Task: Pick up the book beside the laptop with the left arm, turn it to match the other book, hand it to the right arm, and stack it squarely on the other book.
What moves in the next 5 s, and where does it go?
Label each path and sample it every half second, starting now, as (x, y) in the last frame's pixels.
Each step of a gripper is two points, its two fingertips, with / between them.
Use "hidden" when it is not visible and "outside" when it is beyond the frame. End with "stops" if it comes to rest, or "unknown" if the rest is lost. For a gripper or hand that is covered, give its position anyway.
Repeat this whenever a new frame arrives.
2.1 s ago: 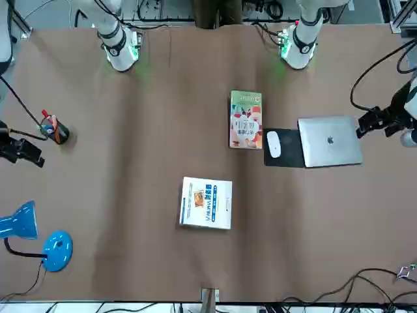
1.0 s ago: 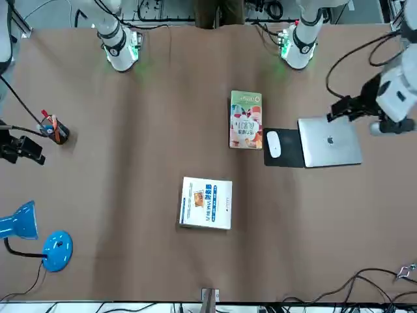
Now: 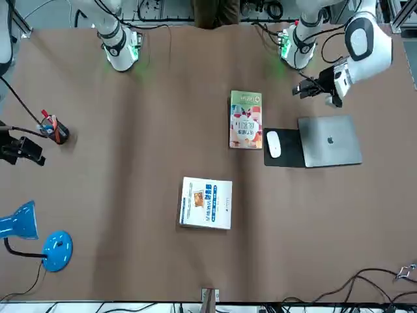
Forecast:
green and pink illustrated book: (246, 120) (246, 120) (246, 120) (246, 120) (246, 120) (245, 121) (245, 124) (244, 130) (247, 137) (249, 146) (249, 157)
right gripper: (293, 90)/(293, 95) (269, 98)/(272, 103) (260, 99)/(263, 102) (256, 99)/(260, 102) (251, 99)/(255, 102) (250, 102)/(253, 104) (251, 108)/(254, 109) (252, 113)/(254, 115) (254, 117)/(256, 119) (254, 124)/(257, 125) (257, 132)/(260, 134)

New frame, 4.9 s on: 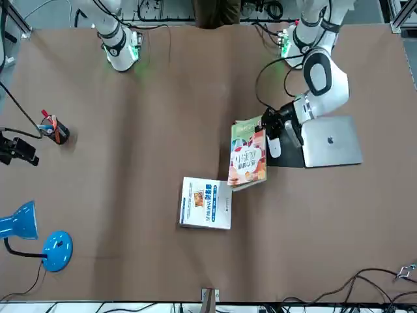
green and pink illustrated book: (248, 153) (254, 170) (253, 191) (242, 196) (223, 188) (217, 191) (214, 194) (212, 199) (209, 197) stops
left gripper: (36, 165)/(39, 158) (37, 165)/(40, 158) (38, 164)/(40, 157) (38, 164)/(40, 157) (36, 164)/(39, 158) (36, 168)/(39, 161) (45, 176)/(48, 169) (61, 188)/(64, 181) (90, 184)/(93, 178) (119, 182)/(122, 177) (144, 188)/(148, 183)
right gripper: (255, 128)/(258, 130) (266, 145)/(268, 147) (267, 168)/(268, 170) (259, 176)/(261, 178) (241, 174)/(243, 176) (236, 182)/(238, 184) (233, 189)/(235, 191) (231, 196)/(233, 198) (227, 196)/(229, 198) (225, 195)/(227, 198) (225, 191)/(228, 194)

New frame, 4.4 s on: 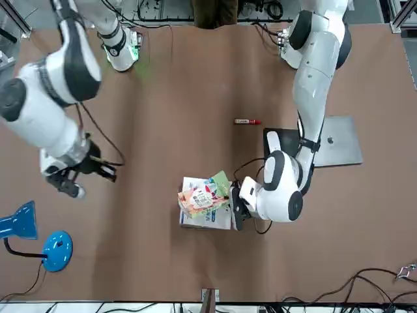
left gripper: (113, 181)/(117, 175) (139, 187)/(143, 182) (165, 192)/(169, 188) (188, 199)/(192, 196) (201, 208)/(205, 205) (208, 215)/(211, 212) (206, 218)/(210, 216) (205, 219)/(209, 217) (202, 218)/(206, 217) (200, 215)/(204, 213) (199, 214)/(203, 213)
right gripper: (225, 196)/(227, 198) (225, 192)/(228, 195) (226, 188)/(229, 191) (233, 182)/(237, 187) (269, 172)/(272, 177) (306, 155)/(309, 161) (335, 133)/(337, 140) (345, 120)/(347, 126) (341, 117)/(342, 124) stops

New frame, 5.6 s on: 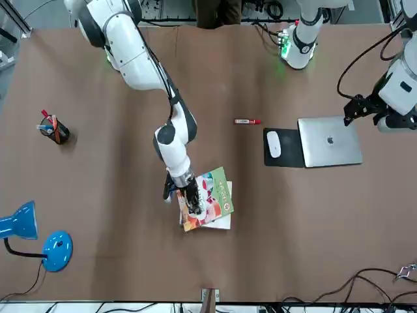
left gripper: (197, 215)/(201, 213) (196, 213)/(200, 212) (195, 211)/(199, 211) (194, 210)/(198, 209) (195, 208)/(199, 207) (204, 204)/(208, 204) (215, 204)/(219, 202) (219, 207)/(223, 206) (220, 210)/(224, 209) (220, 213)/(224, 212) (220, 216)/(224, 215)

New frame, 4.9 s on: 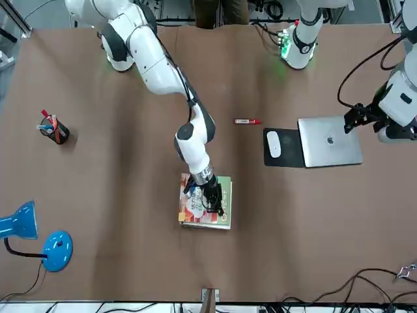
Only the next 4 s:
left gripper: (220, 216)/(223, 215) (220, 218)/(224, 217) (221, 218)/(225, 217) (221, 219)/(225, 218) (210, 220)/(214, 218) (180, 216)/(184, 213) (135, 207)/(139, 202) (73, 200)/(77, 193) (38, 192)/(42, 185)

